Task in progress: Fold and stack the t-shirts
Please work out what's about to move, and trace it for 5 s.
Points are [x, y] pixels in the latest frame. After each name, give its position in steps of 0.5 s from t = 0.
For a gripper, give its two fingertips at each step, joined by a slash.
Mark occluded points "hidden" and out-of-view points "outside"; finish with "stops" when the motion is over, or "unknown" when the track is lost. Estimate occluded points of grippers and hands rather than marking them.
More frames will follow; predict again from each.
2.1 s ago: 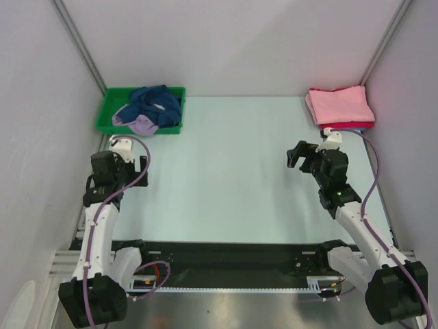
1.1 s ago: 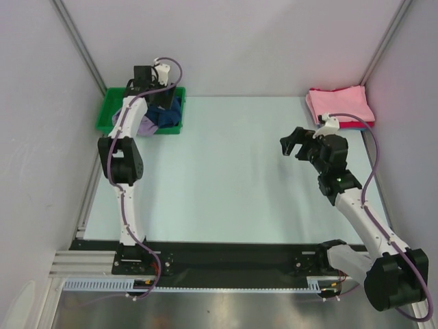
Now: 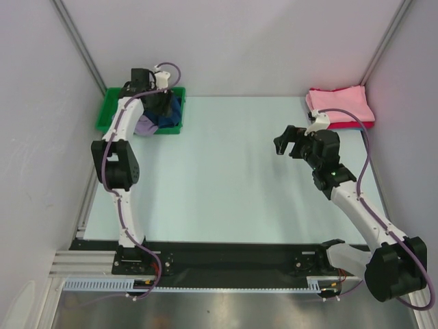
navy blue t-shirt with cartoon print: [153, 106] [153, 107] [146, 101] [126, 86] [175, 181] [212, 203] [214, 204] [218, 201] [231, 177] stops
robot's left gripper: [159, 110]/[171, 114] [159, 116]/[164, 119] [157, 92]/[157, 92] [107, 16]/[107, 16] [214, 135]/[214, 135] [201, 151]/[214, 162] [150, 210]/[163, 225] [155, 211]/[156, 212] [170, 170]/[179, 179] [150, 183]/[160, 191] [152, 184]/[156, 187]
robot's right gripper: [275, 140]/[297, 141] [276, 139]/[297, 140] [277, 138]/[298, 139] [263, 125]/[284, 121] [266, 135]/[288, 133] [264, 176]/[284, 178] [222, 183]/[243, 181] [237, 183]/[237, 183] [251, 134]/[272, 134] [213, 169]/[235, 164] [209, 188]/[225, 185]

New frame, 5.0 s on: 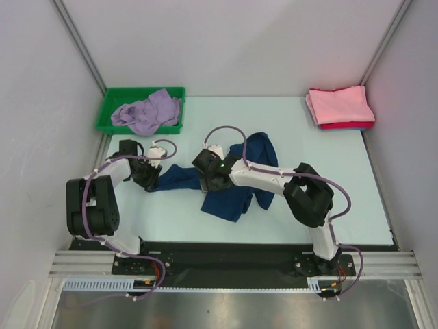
navy blue t-shirt with cartoon print: [233, 177] [234, 176] [230, 172] [232, 173] [232, 175] [232, 176] [227, 173] [218, 162] [222, 159] [221, 162] [220, 163]
robot's left gripper: [151, 184]/[157, 188] [155, 192]/[155, 192] [150, 164]/[150, 164] [153, 189]/[153, 189] [149, 198]/[149, 198] [137, 182]/[137, 182] [112, 148]/[112, 148] [114, 119]/[114, 119] [153, 110]/[166, 116] [181, 176]/[187, 188] [182, 176]/[186, 185]
robot's right gripper: [208, 188]/[225, 184] [224, 182]/[224, 182] [252, 142]/[253, 142] [283, 183]/[287, 184] [236, 177]/[256, 176] [283, 158]/[283, 158] [320, 150]/[320, 150] [294, 120]/[294, 120] [285, 126]/[285, 126] [285, 138]/[285, 138] [286, 140]/[286, 140]

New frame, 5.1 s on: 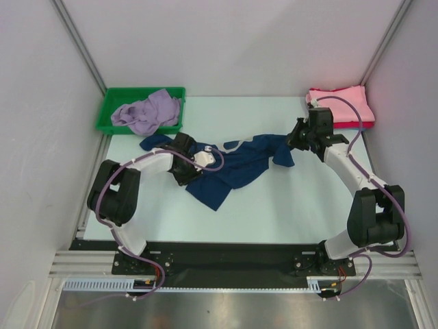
navy blue t-shirt with cartoon print: [220, 163] [224, 156] [231, 144] [239, 125] [248, 95] [252, 79] [247, 154] [246, 166] [246, 167] [246, 166] [246, 162]
robot's left gripper: [182, 175]/[186, 184] [184, 175]/[184, 175] [137, 99]/[137, 99] [136, 92]/[136, 92] [155, 57]/[155, 57] [157, 99]/[157, 99] [162, 198]/[162, 198] [159, 207]/[159, 207] [164, 197]/[164, 197] [164, 196]/[164, 196] [161, 192]/[161, 192]
robot's right gripper: [286, 141]/[286, 141] [289, 141]/[289, 141] [338, 92]/[338, 92] [335, 76]/[335, 76] [320, 30]/[320, 30] [326, 80]/[326, 80] [304, 196]/[304, 196] [307, 204]/[311, 209] [299, 201]/[309, 211] [300, 214]/[300, 214] [305, 193]/[305, 193]

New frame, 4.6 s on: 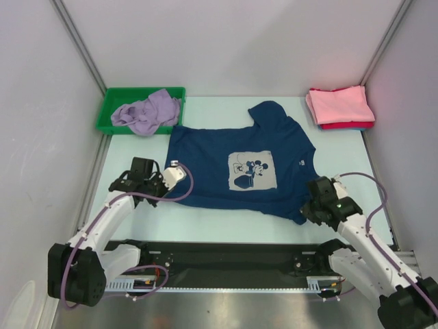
navy blue t-shirt with cartoon print: [246, 166] [246, 161] [246, 156] [246, 155] [246, 154] [246, 154] [247, 159] [247, 172] [245, 175] stops
robot's left gripper: [163, 196]/[163, 196] [162, 186]/[162, 186] [162, 178]/[162, 178] [162, 169]/[163, 171] [158, 156]/[166, 165] [162, 177]/[168, 189] [162, 185]/[162, 185] [156, 207]/[158, 212] [153, 183]/[165, 203] stops
robot's right gripper: [305, 213]/[305, 213] [302, 184]/[302, 184] [299, 159]/[299, 159] [298, 152]/[298, 152] [315, 153]/[324, 162] [313, 183]/[321, 190] [323, 192]/[323, 192] [325, 204]/[327, 209] [295, 189]/[305, 196] [285, 195]/[294, 200] [283, 185]/[283, 185]

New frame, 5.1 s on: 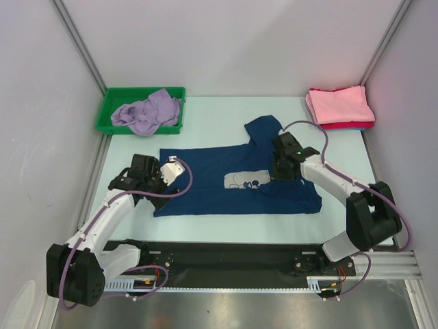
robot's left gripper: [151, 183]/[165, 200] [151, 184]/[165, 201] [153, 183]/[167, 200] [200, 163]/[209, 179] [245, 171]/[251, 183] [247, 174]/[254, 185] [247, 174]/[254, 184] [247, 173]/[254, 184] [245, 174]/[252, 184] [245, 174]/[252, 184] [255, 163]/[261, 171]
robot's right gripper: [275, 179]/[275, 179] [250, 170]/[250, 170] [235, 167]/[247, 166] [279, 147]/[286, 148] [277, 164]/[282, 165] [275, 164]/[281, 165] [273, 161]/[283, 162] [276, 160]/[279, 160] [283, 155]/[283, 155] [288, 150]/[289, 150] [297, 149]/[303, 151]

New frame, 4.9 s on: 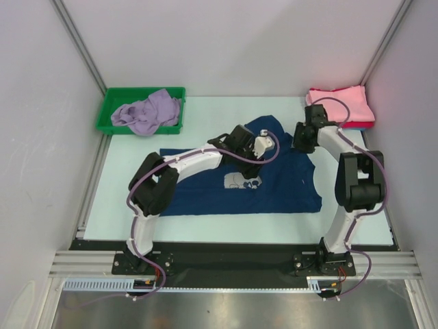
navy blue t-shirt with cartoon print: [245, 175] [245, 175] [245, 175] [245, 175] [245, 175] [245, 175] [246, 178] [248, 185] stops
robot's left gripper: [250, 166]/[256, 176] [271, 170]/[271, 170] [258, 178]/[258, 178] [251, 172]/[252, 173] [196, 171]/[203, 181] [156, 207]/[164, 221] [161, 209]/[161, 209] [164, 218]/[165, 223] [152, 169]/[163, 181] [151, 159]/[163, 163] [154, 161]/[167, 164]
robot's right gripper: [292, 149]/[300, 151] [292, 167]/[292, 167] [293, 175]/[293, 175] [297, 172]/[297, 172] [316, 183]/[325, 190] [312, 206]/[320, 213] [319, 209]/[319, 209] [331, 211]/[333, 215] [334, 153]/[342, 162] [291, 114]/[300, 117] [275, 128]/[281, 129]

